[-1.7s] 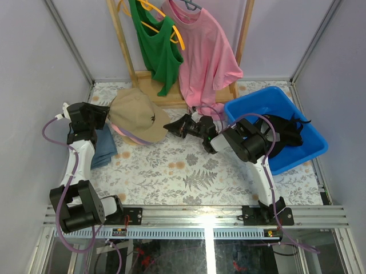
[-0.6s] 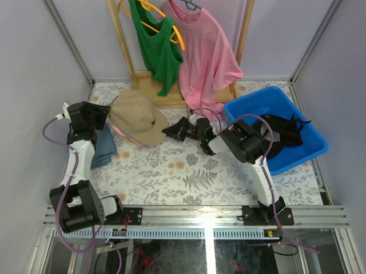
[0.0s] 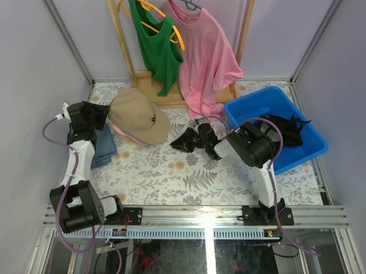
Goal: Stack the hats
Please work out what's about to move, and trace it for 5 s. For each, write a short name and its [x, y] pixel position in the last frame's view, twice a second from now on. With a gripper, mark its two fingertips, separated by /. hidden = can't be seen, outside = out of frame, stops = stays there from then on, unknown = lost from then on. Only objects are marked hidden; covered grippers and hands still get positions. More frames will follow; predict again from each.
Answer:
robot's left gripper: [105, 116]/[108, 106] [105, 115]/[107, 105] [105, 114]/[107, 103] [105, 115]/[108, 104] [106, 115]/[108, 105] [106, 114]/[109, 104] [107, 114]/[110, 104] [108, 113]/[110, 103] [106, 111]/[109, 100] [102, 116]/[105, 104] [99, 111]/[102, 99]
robot's right gripper: [171, 144]/[173, 146] [173, 133]/[176, 135] [168, 127]/[172, 129] [167, 128]/[170, 131] [167, 132]/[167, 132] [165, 135]/[165, 135] [163, 138]/[163, 138] [165, 142]/[165, 142] [169, 145]/[172, 146] [174, 141]/[177, 143] [196, 121]/[207, 122]

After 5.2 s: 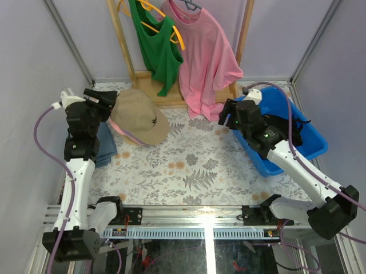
black cap with gold logo: [276, 134] [276, 134] [276, 134] [270, 122] [274, 112] [275, 113] [274, 115] [271, 124] [268, 130] stops
blue cap: hidden hidden hidden [264, 106] [265, 98] [264, 99] [265, 102] [263, 116] [261, 122] stops
robot's left gripper: [111, 102]/[116, 91] [143, 97]/[152, 91] [145, 97]/[155, 92] [145, 97]/[154, 92] [147, 93]/[156, 88] [156, 96]/[165, 93] [195, 105]/[204, 105] [220, 124]/[231, 128] [227, 133]/[239, 137] stops
robot's right gripper: [221, 115]/[236, 118] [244, 123]/[260, 128] [251, 128]/[259, 130] [260, 116]/[260, 116] [265, 110]/[265, 110] [262, 114]/[262, 114] [263, 115]/[263, 115] [265, 122]/[265, 122] [262, 124]/[267, 128] [262, 127]/[265, 129] [256, 122]/[263, 126]

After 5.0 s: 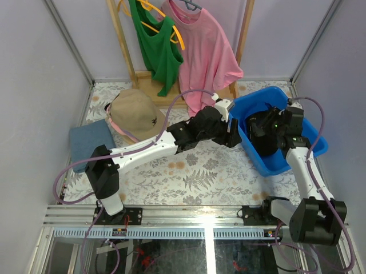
black cap with gold logo: [266, 132] [267, 132] [267, 131] [263, 118] [258, 95] [234, 83] [223, 80] [202, 90] [184, 90] [174, 89] [163, 88]
robot's left gripper: [228, 134]/[240, 138] [227, 133]/[239, 137] [226, 133]/[239, 137] [224, 129]/[237, 133] [202, 113]/[217, 114] [188, 109]/[197, 109] [192, 114]/[195, 114] [189, 109]/[185, 107] [172, 106]/[170, 106] [165, 107]/[165, 107] [161, 107]/[161, 107]
robot's right gripper: [256, 122]/[262, 126] [248, 130]/[256, 133] [254, 133]/[254, 133] [262, 124]/[262, 124] [266, 107]/[266, 107] [242, 96]/[242, 96] [246, 98]/[246, 98] [227, 105]/[227, 105] [213, 104]/[213, 104] [205, 104]/[205, 104] [199, 104]/[197, 105]

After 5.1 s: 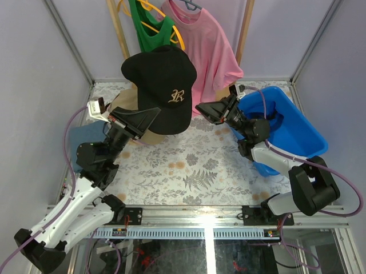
black cap with gold logo: [162, 87] [157, 83] [153, 75] [152, 72] [147, 74] [138, 78] [130, 84] [124, 88] [121, 90] [118, 93] [120, 93]
robot's left gripper: [160, 106]/[160, 106] [156, 102]/[156, 102] [153, 94]/[153, 94] [161, 92]/[161, 92] [155, 95]/[155, 95] [151, 99]/[152, 99] [144, 103]/[144, 103] [137, 109]/[137, 109] [135, 110]/[135, 110] [132, 112]/[142, 112] [121, 115]/[134, 111]
robot's right gripper: [199, 104]/[196, 105] [199, 107]/[196, 109] [201, 111]/[199, 114] [184, 117]/[182, 120] [170, 116]/[166, 120] [160, 110]/[156, 114] [154, 111]/[153, 112] [146, 115]/[146, 115] [145, 116]/[145, 116] stops

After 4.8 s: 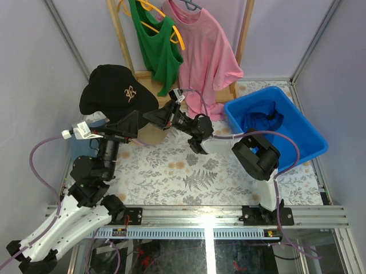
black cap with gold logo: [117, 96] [125, 87] [132, 78] [141, 66] [151, 56] [160, 54] [153, 64] [146, 72] [140, 79] [142, 85] [144, 93]
robot's left gripper: [125, 114]/[138, 111] [110, 116]/[122, 105] [97, 116]/[106, 96] [96, 77]/[107, 55] [96, 40]/[106, 19] [117, 87]/[112, 69] [121, 77]/[105, 64] [122, 77]/[105, 69] [114, 79]/[113, 78] [116, 80]/[116, 79] [119, 89]/[119, 88]
robot's right gripper: [142, 115]/[142, 115] [150, 105]/[150, 105] [153, 99]/[153, 99] [167, 85]/[167, 85] [179, 78]/[179, 78] [186, 78]/[186, 78] [174, 89]/[174, 89] [166, 94]/[166, 94] [163, 96]/[163, 96] [167, 96]/[167, 96] [168, 105]/[168, 105]

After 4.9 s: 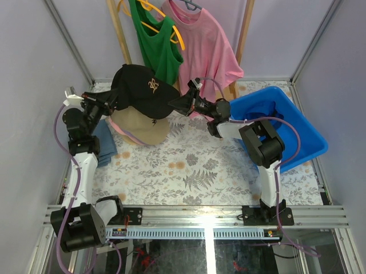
black cap with gold logo: [144, 91] [144, 101] [145, 108] [144, 109] [141, 109] [140, 111] stops
robot's left gripper: [119, 88]/[119, 87] [119, 96]/[120, 95] [120, 102]/[121, 101] [121, 103]/[121, 103] [120, 104]/[120, 103] [121, 105]/[121, 105] [121, 108]/[121, 107] [121, 109]/[121, 108] [121, 109]/[122, 108] [119, 111]/[120, 107] [107, 119]/[110, 108]
robot's right gripper: [168, 103]/[168, 103] [168, 113]/[168, 113] [169, 119]/[169, 119] [173, 115]/[173, 117] [177, 112]/[176, 115] [175, 113]/[174, 118] [172, 121]/[171, 125] [170, 122]/[169, 126] [166, 121]/[166, 123] stops

